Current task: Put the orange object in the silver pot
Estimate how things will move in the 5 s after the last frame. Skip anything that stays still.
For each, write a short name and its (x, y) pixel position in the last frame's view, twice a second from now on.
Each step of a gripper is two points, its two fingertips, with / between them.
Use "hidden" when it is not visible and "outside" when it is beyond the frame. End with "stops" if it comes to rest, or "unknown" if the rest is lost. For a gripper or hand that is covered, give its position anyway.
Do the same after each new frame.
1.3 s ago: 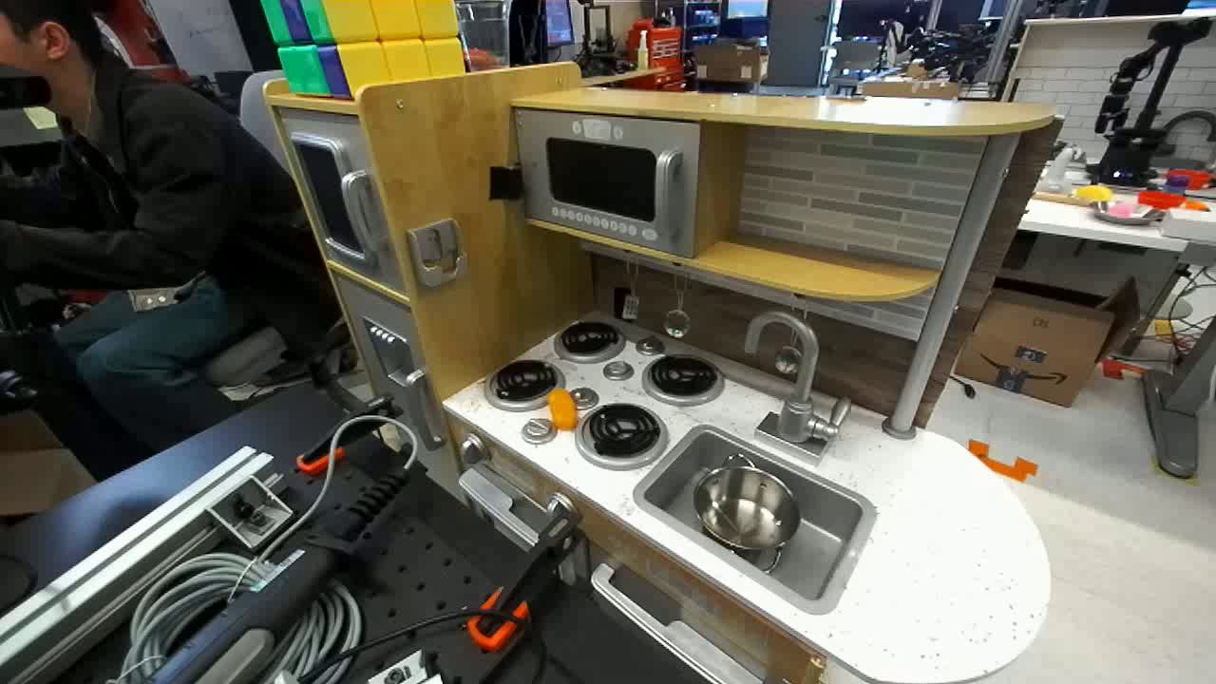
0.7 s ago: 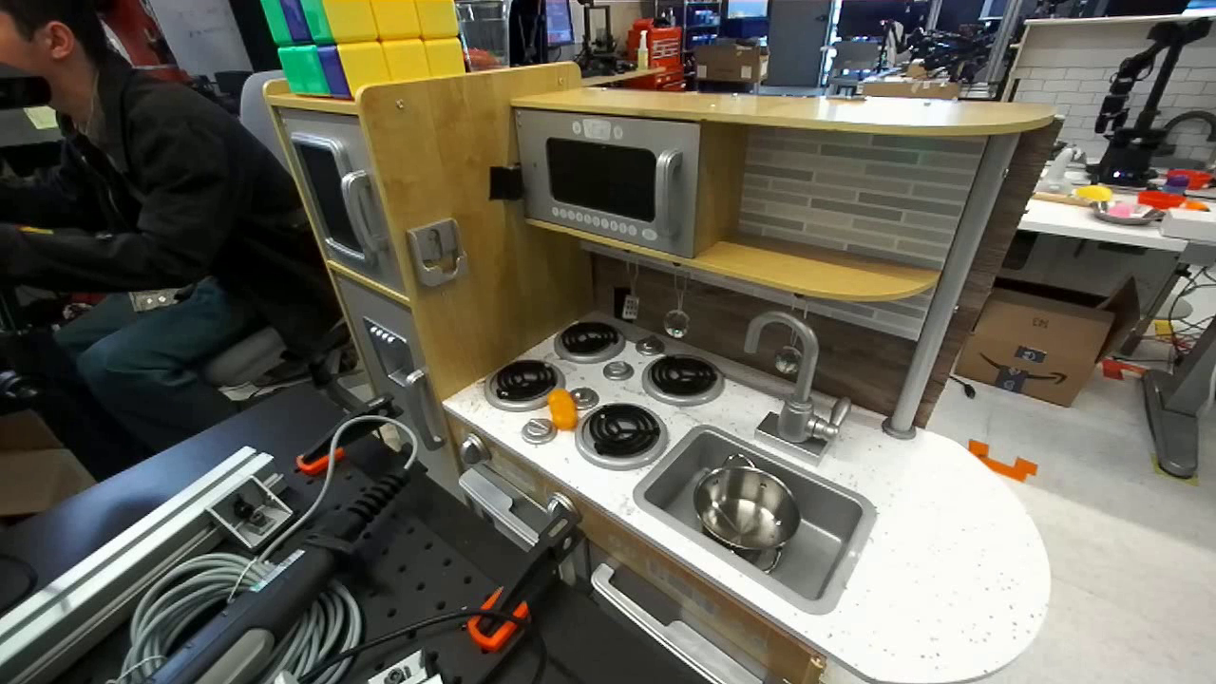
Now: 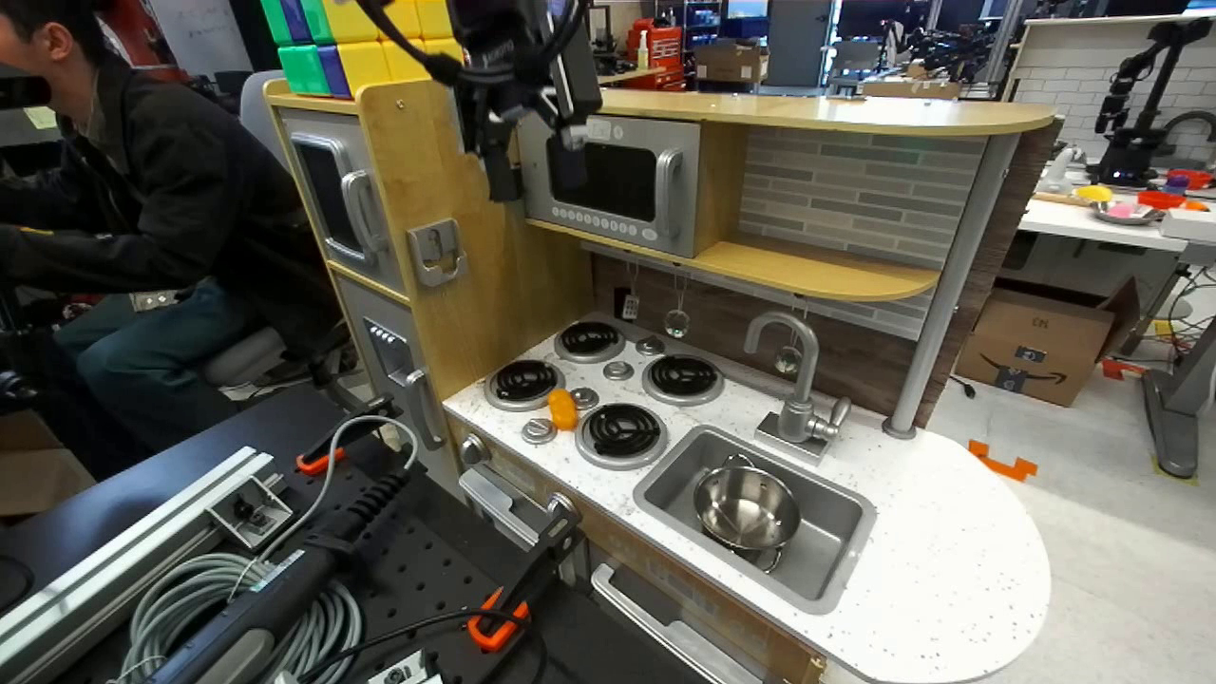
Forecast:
gripper: (576, 185)/(512, 201) (581, 272)/(521, 286) (582, 273)/(522, 286) (544, 296)/(493, 293) (555, 358)/(515, 355) (568, 375)/(533, 374) (629, 358)/(576, 362) (636, 357)/(578, 359) (582, 353)/(522, 357) (579, 361)/(519, 368) (570, 402)/(514, 411)

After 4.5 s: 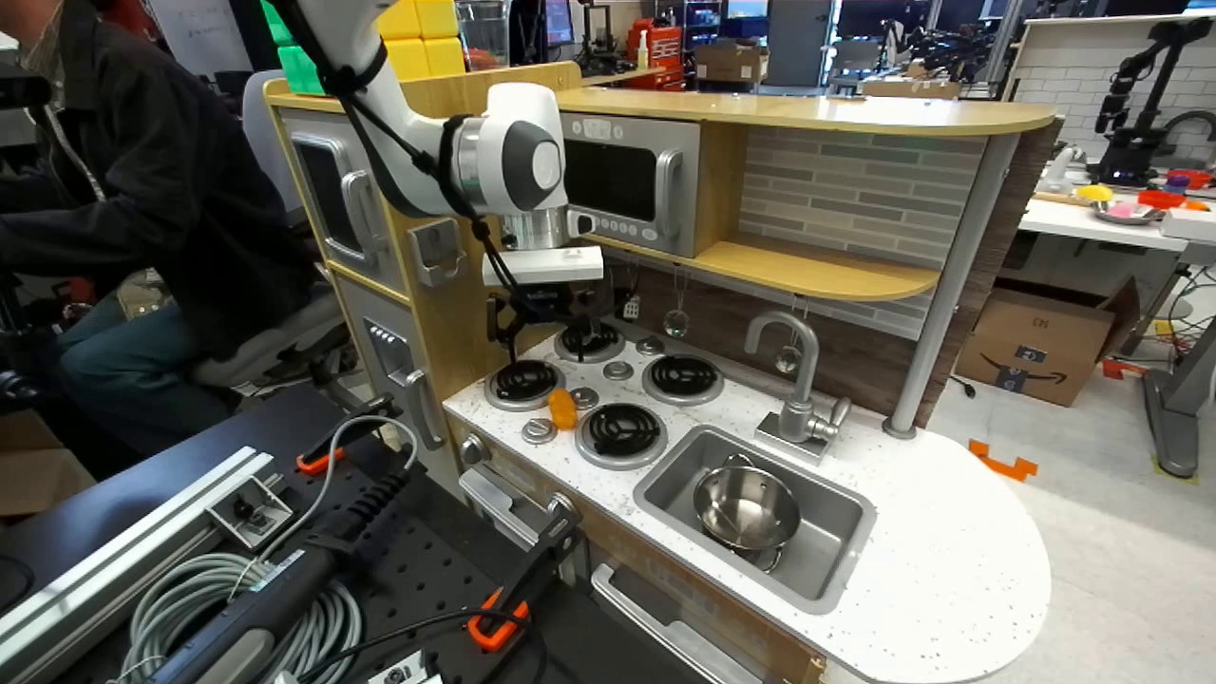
orange toy: (562, 408) (562, 408) (560, 409) (556, 410) (553, 407) (619, 427) (686, 447) (741, 470) (750, 501) (756, 525) (747, 516)
gripper: (579, 358)/(519, 364) (570, 402)/(514, 411) (571, 393)/(517, 407) (576, 404)/(536, 415) (568, 408)/(545, 414) (596, 390)/(572, 395) (690, 414)/(661, 414) (763, 484)/(733, 477) (784, 525)/(755, 513) (782, 528)/(740, 509) (768, 474)/(708, 453)

